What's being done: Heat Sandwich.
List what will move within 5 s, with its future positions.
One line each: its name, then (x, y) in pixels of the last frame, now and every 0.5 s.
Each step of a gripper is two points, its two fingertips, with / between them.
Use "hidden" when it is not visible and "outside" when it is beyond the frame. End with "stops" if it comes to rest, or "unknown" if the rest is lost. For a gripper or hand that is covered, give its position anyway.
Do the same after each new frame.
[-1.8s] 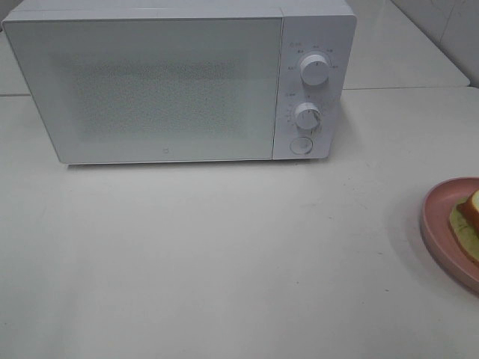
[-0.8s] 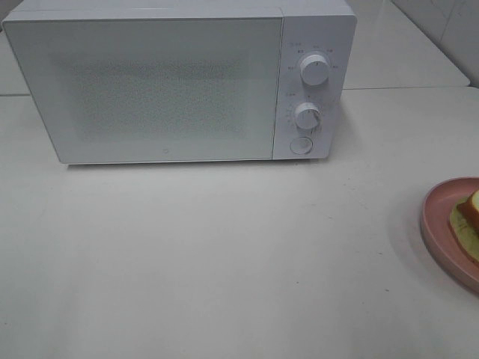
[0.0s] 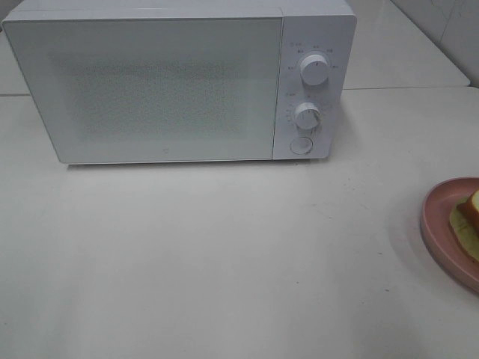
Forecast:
black robot gripper: outside outside outside outside (326, 167)/(392, 165) (314, 166)/(376, 177) (331, 154)/(367, 195) (337, 174)/(352, 193) (331, 176)/(332, 182) (310, 154)/(310, 160) (301, 144)/(301, 149)

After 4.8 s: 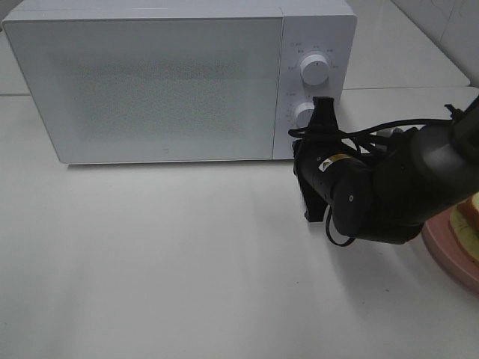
white microwave door: (153, 91) (153, 91) (153, 91) (153, 92) (120, 137) (100, 160) (88, 168) (84, 171) stops
black robot gripper: (301, 144)/(301, 150) (301, 144)/(301, 149) (303, 144)/(303, 149) (300, 142)/(300, 147) (300, 142)/(300, 147) (300, 142)/(300, 147) (299, 143)/(299, 147) (295, 148)/(295, 152) (292, 165)/(293, 170) (311, 191)/(314, 195) (340, 225)/(346, 227)

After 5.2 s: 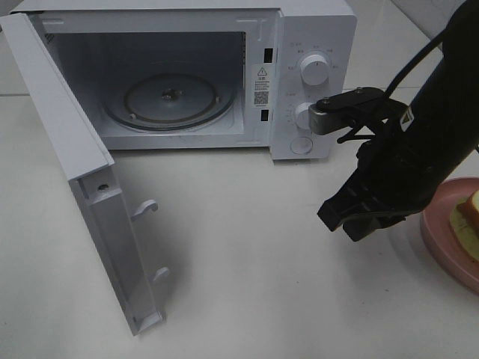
black robot gripper: (350, 239)/(358, 240) (341, 258)/(375, 242) (375, 253)/(424, 228) (412, 238)/(475, 208) (413, 243)/(475, 214) (398, 254)/(463, 235) (391, 260)/(452, 242) (402, 265)/(450, 248) (422, 265)/(447, 253) (440, 263)/(450, 254) (445, 261)/(454, 251)

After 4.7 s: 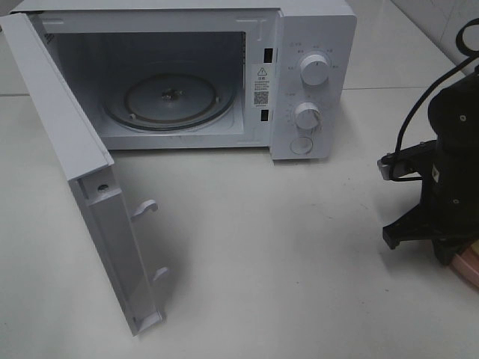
pink plate with sandwich: (466, 230) (466, 222) (466, 206) (464, 196) (460, 194) (440, 186) (420, 177) (396, 171) (365, 169) (334, 166) (299, 162)
black robot gripper: (444, 264)/(454, 255) (445, 259)/(455, 249) (448, 248)/(457, 239) (445, 242)/(454, 231) (439, 249)/(448, 236) (422, 240)/(429, 228) (405, 232)/(410, 220) (390, 226)/(393, 215) (376, 226)/(379, 214) (362, 225)/(364, 211) (344, 211)/(347, 199)

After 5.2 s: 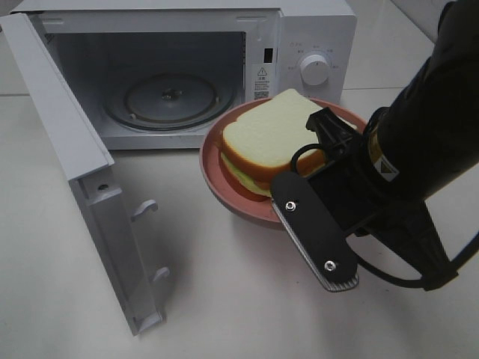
pink plate with sandwich: (287, 161) (245, 162) (254, 170) (237, 168) (221, 161) (208, 151) (196, 139) (183, 143) (176, 131) (168, 119) (160, 107)
black robot gripper: (337, 205)/(340, 193) (312, 199)/(315, 187) (315, 198)/(318, 188) (297, 194)/(300, 183) (278, 183)/(281, 173) (261, 170)/(264, 160) (246, 158)/(249, 148) (229, 157)/(232, 148) (218, 144)/(221, 136) (207, 132)/(210, 123) (196, 118)/(198, 110)

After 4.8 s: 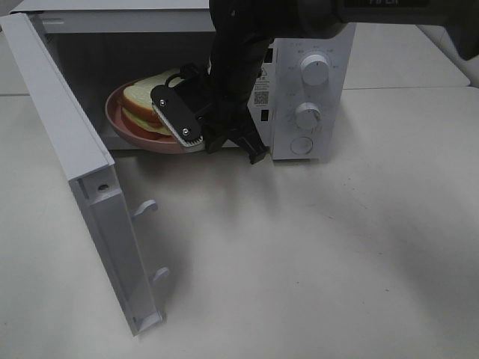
pink plate with sandwich: (164, 112) (155, 99) (148, 92) (148, 92) stops
black robot gripper: (201, 124)/(203, 116) (189, 109)/(192, 102) (180, 104)/(182, 96) (177, 106)/(180, 98) (174, 108)/(177, 99) (173, 112)/(178, 98) (172, 117)/(180, 96) (185, 121)/(186, 96) (207, 121)/(197, 97) (234, 129)/(237, 105) (285, 175)/(314, 163)

